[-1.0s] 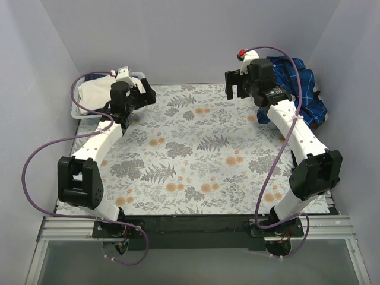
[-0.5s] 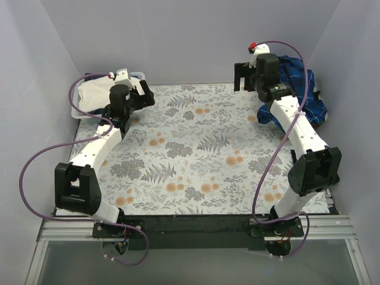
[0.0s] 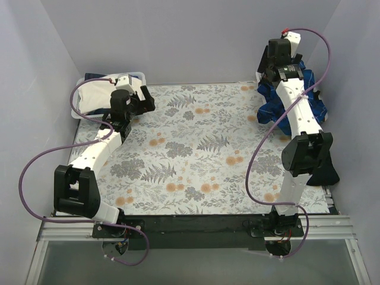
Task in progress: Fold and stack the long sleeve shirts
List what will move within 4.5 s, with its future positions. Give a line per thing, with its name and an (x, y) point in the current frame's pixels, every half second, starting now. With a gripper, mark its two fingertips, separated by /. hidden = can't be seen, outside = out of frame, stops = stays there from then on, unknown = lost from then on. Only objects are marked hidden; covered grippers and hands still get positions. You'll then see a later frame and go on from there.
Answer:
blue plaid long sleeve shirt: (294, 93) (293, 94) (292, 94) (272, 96) (233, 112) (214, 134) (214, 134) (207, 132) (199, 130) (197, 129)
robot's left gripper: (134, 103)/(154, 99) (134, 105)/(154, 101) (134, 106)/(154, 101) (136, 106)/(156, 102) (105, 115)/(125, 101) (105, 125)/(124, 110) (159, 145)/(174, 141) (171, 169)/(187, 169) (138, 155)/(154, 149) (131, 151)/(149, 143)
robot's right gripper: (268, 68)/(286, 74) (280, 102)/(294, 107) (283, 111)/(283, 111) (255, 78)/(255, 78) (191, 119)/(191, 119) (178, 143)/(196, 134) (226, 134)/(245, 133) (224, 136)/(240, 136) (239, 129)/(257, 133) (249, 134)/(265, 142)

